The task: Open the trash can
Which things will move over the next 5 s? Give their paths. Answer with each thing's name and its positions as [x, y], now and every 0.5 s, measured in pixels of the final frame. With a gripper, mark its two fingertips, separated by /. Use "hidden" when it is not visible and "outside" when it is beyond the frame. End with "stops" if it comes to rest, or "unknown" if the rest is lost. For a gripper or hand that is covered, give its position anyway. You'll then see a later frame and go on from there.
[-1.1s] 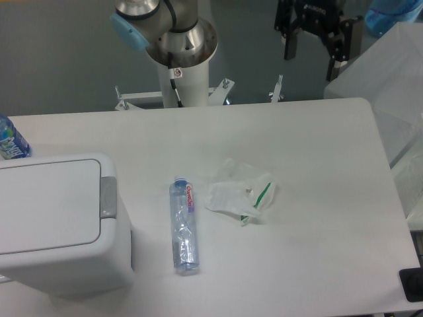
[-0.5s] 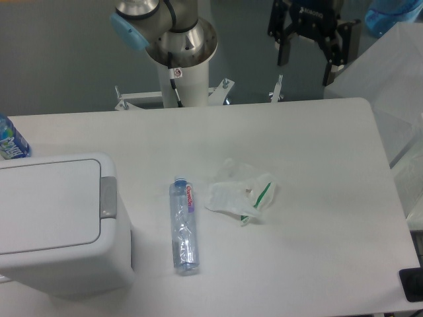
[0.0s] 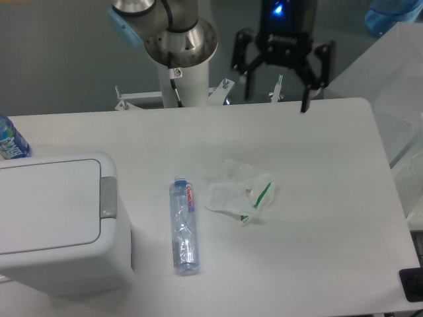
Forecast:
gripper: [307, 107]/[256, 95] [237, 147]/[183, 137] [176, 191]/[119, 183] [169, 202]/[113, 198] [163, 206]/[110, 202] [163, 207]/[110, 202] [164, 207]/[111, 203] [165, 207]/[113, 203] [173, 207]/[121, 205] [173, 208]/[121, 206] [187, 206]/[128, 204]

